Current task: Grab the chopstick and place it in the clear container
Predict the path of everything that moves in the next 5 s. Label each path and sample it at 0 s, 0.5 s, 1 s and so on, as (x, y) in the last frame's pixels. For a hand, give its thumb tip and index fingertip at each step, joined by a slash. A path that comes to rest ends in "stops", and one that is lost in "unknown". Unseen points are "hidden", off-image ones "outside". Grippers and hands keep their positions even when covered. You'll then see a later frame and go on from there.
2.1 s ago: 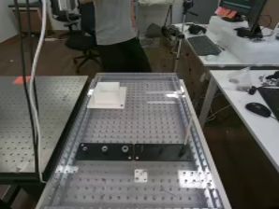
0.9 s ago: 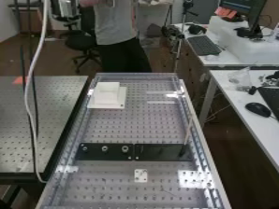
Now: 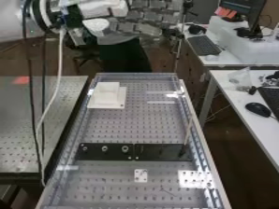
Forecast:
five-fingered robot hand: (150, 2)/(180, 1) (153, 37)/(187, 33) (160, 66)/(187, 76) (171, 88)/(197, 100) (177, 98)/(202, 109) (182, 104)/(203, 111) (186, 109)/(203, 113) (187, 113)/(200, 116) (188, 118)/(197, 119) (188, 120)/(192, 119) (188, 122)/(195, 121)
gloved human hand on the left: outside (147, 10)/(154, 18) (154, 20)/(164, 30) (160, 27)/(169, 36) (163, 31)/(170, 39) (166, 33)/(171, 41) (167, 35)/(171, 43) (167, 37)/(171, 43) (167, 38)/(170, 44) stops

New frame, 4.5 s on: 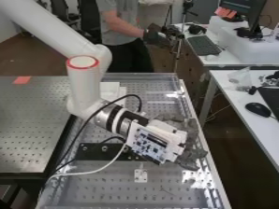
five-fingered robot hand: (187, 120)/(192, 119) (188, 122)/(195, 121) (189, 124)/(198, 122) (189, 126)/(194, 124) (189, 127)/(193, 124) (189, 126)/(193, 123) (186, 121)/(193, 123) (181, 110)/(195, 122) (183, 99)/(217, 121) (177, 69)/(232, 82) (179, 84)/(231, 99)
gloved human hand on the left: (167, 40)/(170, 45) (166, 40)/(169, 45) (166, 40)/(168, 45) (165, 40)/(167, 45) (165, 40)/(167, 44) (166, 40)/(169, 44) (166, 38)/(169, 44) (166, 35)/(171, 44) (166, 29)/(175, 39) (163, 23)/(174, 32) (165, 28)/(174, 37)

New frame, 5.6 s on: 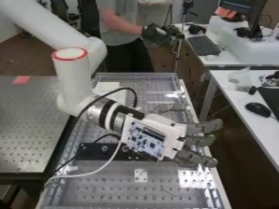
wooden chopstick: (193, 133) (193, 133) (191, 133) (190, 133) (189, 133) (189, 131) (191, 123) (194, 101) (185, 84) (168, 73) (151, 62)
five-fingered robot hand: (189, 107)/(222, 123) (190, 116)/(206, 120) (189, 119)/(201, 122) (188, 122)/(196, 123) (188, 125)/(193, 124) (188, 126)/(192, 123) (190, 117)/(196, 113) (193, 95)/(200, 92) (184, 77)/(190, 76) (167, 67)/(173, 66) (151, 57)/(156, 57)
gloved human hand on the left: (166, 33)/(172, 43) (167, 38)/(171, 45) (166, 39)/(169, 45) (165, 40)/(167, 45) (166, 41)/(168, 45) (167, 40)/(170, 45) (168, 32)/(170, 37) (165, 21)/(168, 26) (160, 15)/(162, 20) (154, 13)/(157, 18) (148, 10)/(152, 15)

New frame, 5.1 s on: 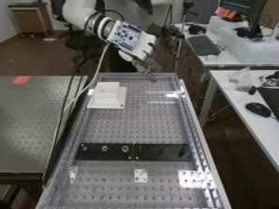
wooden chopstick: (147, 60) (147, 69) (147, 78) (149, 84) (152, 86) (155, 87) (157, 89) (158, 92) (159, 96) stops
five-fingered robot hand: (147, 55)/(153, 55) (148, 64)/(154, 64) (148, 74)/(154, 74) (149, 80)/(156, 81) (152, 82)/(159, 82) (156, 83)/(162, 84) (158, 84)/(165, 85) (159, 84)/(171, 87) (159, 83)/(178, 89) (160, 81)/(180, 89) (163, 73)/(183, 78)
gloved human hand on the left: (147, 10)/(151, 15) (149, 12)/(152, 18) (150, 15)/(153, 21) (152, 17)/(154, 23) (152, 18)/(155, 24) (153, 18)/(156, 24) (154, 19)/(157, 24) (154, 17)/(158, 24) (152, 15)/(158, 23) (150, 10)/(158, 19) (149, 6)/(158, 16)

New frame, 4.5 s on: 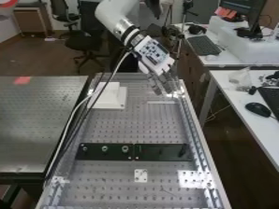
five-fingered robot hand: (160, 81)/(180, 89) (163, 73)/(183, 78) (164, 73)/(180, 81) (163, 75)/(182, 85) (160, 82)/(181, 91) (158, 90)/(179, 97) (150, 86)/(166, 98) (154, 67)/(173, 77) (166, 41)/(191, 45) (172, 30)/(199, 30) (178, 18)/(207, 15)
gloved human hand on the left: (150, 10)/(158, 19) (149, 6)/(158, 16) (151, 7)/(162, 17) (151, 9)/(162, 21) (149, 11)/(160, 24) (147, 13)/(157, 26) (143, 9)/(154, 22) (144, 6)/(155, 18) outside outside outside

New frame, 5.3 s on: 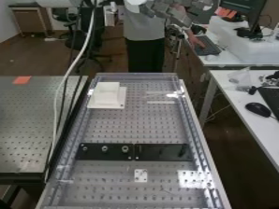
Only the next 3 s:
bare human hand on the right: (194, 48)/(204, 47) (194, 47)/(204, 46) (194, 46)/(204, 45) (195, 46)/(204, 44) (190, 44)/(197, 44) (181, 46)/(186, 48) (171, 50)/(175, 52)

